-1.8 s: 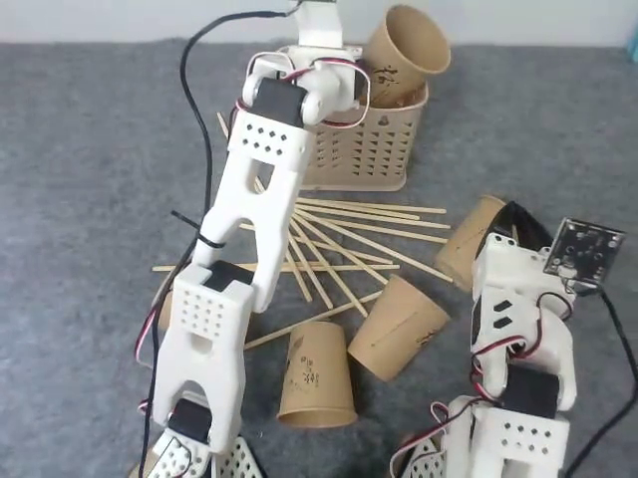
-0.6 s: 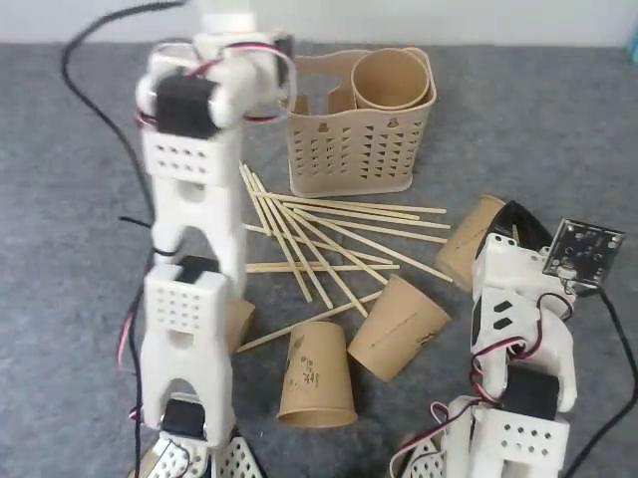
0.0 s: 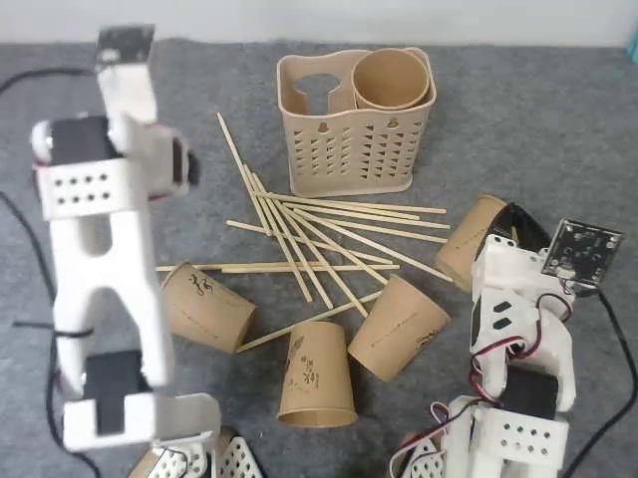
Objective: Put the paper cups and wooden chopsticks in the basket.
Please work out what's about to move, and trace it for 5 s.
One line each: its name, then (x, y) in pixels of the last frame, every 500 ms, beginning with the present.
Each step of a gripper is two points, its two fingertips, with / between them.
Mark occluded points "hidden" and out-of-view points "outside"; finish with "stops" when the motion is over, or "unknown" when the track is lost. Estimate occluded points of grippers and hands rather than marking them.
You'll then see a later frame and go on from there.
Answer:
brown paper cup: (203, 309) (203, 309) (203, 311) (204, 307) (205, 300) (211, 299) (236, 296) (256, 292) (268, 290) stops
left gripper: (194, 177)/(152, 183) (192, 261)/(157, 262) (185, 289)/(167, 289) (167, 278)/(157, 278) (148, 269)/(137, 271) (145, 300)/(134, 301) (196, 292)/(186, 291) (247, 265)/(237, 262) (284, 273)/(274, 269) (278, 241)/(268, 237) (244, 260)/(225, 250)

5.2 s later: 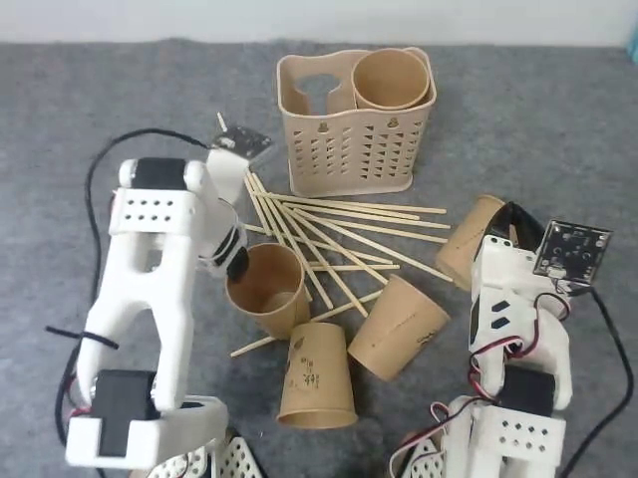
brown paper cup: (270, 290) (272, 288) (283, 220) (337, 121) (376, 67) (395, 59) (390, 85) stops
left gripper: (237, 280)/(212, 266) (245, 278)/(236, 274) (249, 221)/(239, 218) (304, 130)/(292, 129) (345, 81)/(334, 81) (371, 51)/(346, 58) (352, 61)/(305, 77) (293, 114)/(245, 127) (235, 167)/(185, 176) (229, 208)/(185, 214) (223, 249)/(185, 251)
right gripper: (506, 204)/(514, 202) (506, 204)/(514, 202) (506, 204)/(514, 202) (506, 204)/(514, 202) (506, 204)/(514, 202) (506, 204)/(514, 202) (511, 204)/(522, 203) (522, 204)/(541, 204) (533, 204)/(560, 205) (517, 212)/(539, 205) (500, 219)/(518, 205)

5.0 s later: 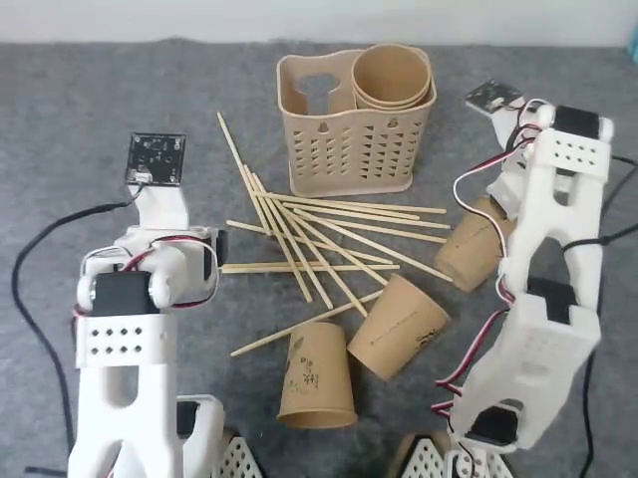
brown paper cup: (480, 244) (461, 262) (480, 237) (481, 154) (468, 72) (413, 12) (405, 31) (412, 43) (408, 52) (401, 64) (394, 75)
left gripper: (223, 249)/(185, 251) (223, 249)/(185, 251) (224, 249)/(186, 251) (225, 251)/(188, 253) (227, 253)/(189, 254) (228, 255)/(189, 256) (228, 255)/(189, 256) (228, 255)/(189, 256) (229, 257)/(190, 257) (231, 266)/(195, 263) (233, 275)/(200, 269)
right gripper: (500, 219)/(518, 205) (477, 230)/(484, 222) (484, 212)/(492, 205) (489, 145)/(497, 137) (480, 77)/(488, 69) (427, 22)/(435, 14) (411, 34)/(420, 25) (412, 46)/(423, 35) (414, 57)/(434, 40) (413, 81)/(439, 62) (411, 106)/(444, 83)

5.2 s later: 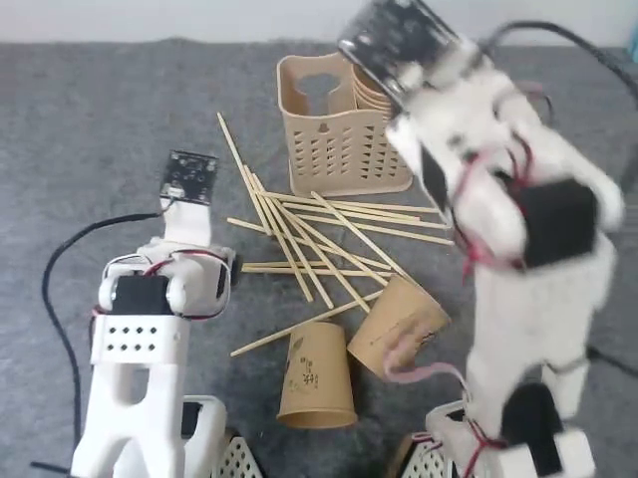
brown paper cup: (317, 376) (317, 376) (317, 376) (317, 376) (317, 376) (316, 375) (314, 370) (311, 365) (297, 384) stops
left gripper: (234, 279)/(201, 272) (251, 326)/(231, 302) (275, 379)/(269, 348) (317, 393)/(316, 370) (319, 397)/(319, 376) (298, 385)/(292, 363) (299, 366)/(291, 348) (301, 347)/(289, 334) (241, 269)/(228, 263) (248, 306)/(233, 294) (291, 367)/(280, 352)
right gripper: (411, 116)/(447, 92) (461, 193)/(495, 180) (497, 249)/(529, 245) (549, 270)/(580, 275) (561, 276)/(590, 284) (552, 275)/(580, 283) stops

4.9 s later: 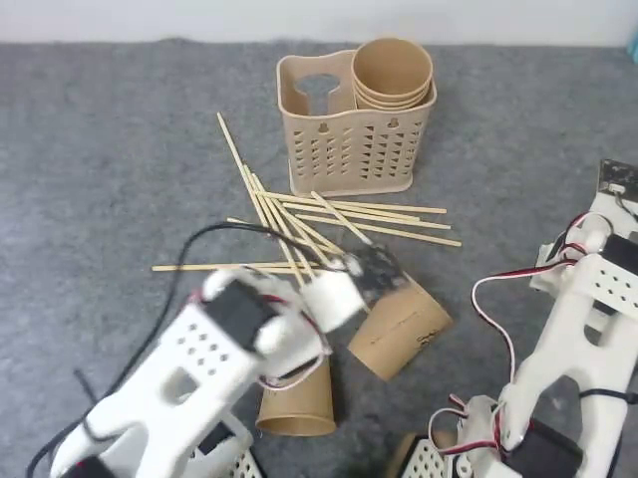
brown paper cup: (400, 327) (400, 327) (400, 327) (400, 327) (400, 327) (399, 327) (399, 315) (408, 248) (417, 180) (420, 125) (415, 88)
brown paper cup: (297, 384) (297, 393) (298, 401) stops
left gripper: (293, 372)/(282, 356) (284, 344)/(273, 332) (276, 315)/(265, 308) (242, 282)/(229, 276) (213, 274)/(190, 264) (234, 320)/(197, 301) (223, 316)/(188, 301) (227, 307)/(189, 296) (230, 297)/(191, 291) (229, 290)/(188, 287) (220, 286)/(180, 286)
right gripper: (552, 275)/(580, 283) (552, 275)/(580, 283) (552, 275)/(580, 283) (538, 278)/(566, 283) (481, 282)/(510, 281) (421, 289)/(448, 280) (400, 295)/(423, 282) (408, 240)/(427, 228) (416, 186)/(430, 175) (417, 137)/(430, 125) (409, 95)/(424, 83)

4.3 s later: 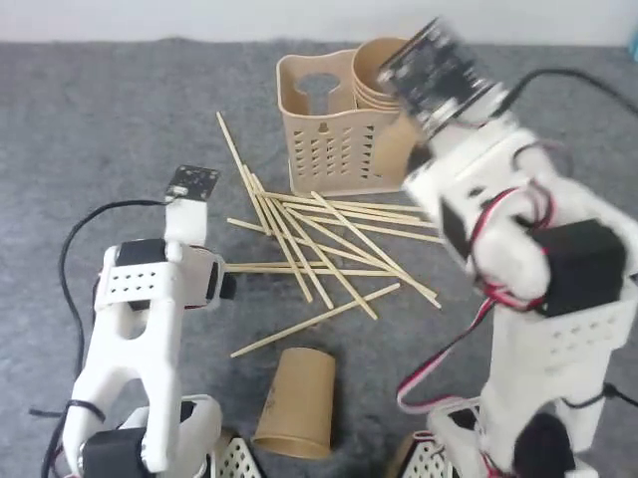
brown paper cup: (422, 139) (417, 103) (413, 66) (401, 63) (392, 75) stops
brown paper cup: (298, 404) (298, 404) (298, 404) (298, 404) (298, 404) (298, 404) (297, 399) (296, 390) (297, 393) stops
left gripper: (232, 292)/(191, 288) (224, 288)/(183, 287) (215, 283)/(175, 285) (208, 281)/(168, 285) (205, 281)/(165, 285) outside outside outside outside outside outside
right gripper: (421, 153)/(433, 142) (412, 112)/(427, 100) (404, 70)/(421, 57) (382, 77)/(408, 57) (350, 164)/(378, 137) (318, 324)/(332, 297) (308, 373)/(318, 350) (313, 347)/(324, 332) (305, 365)/(315, 346) (296, 410)/(303, 386) (294, 413)/(299, 392)

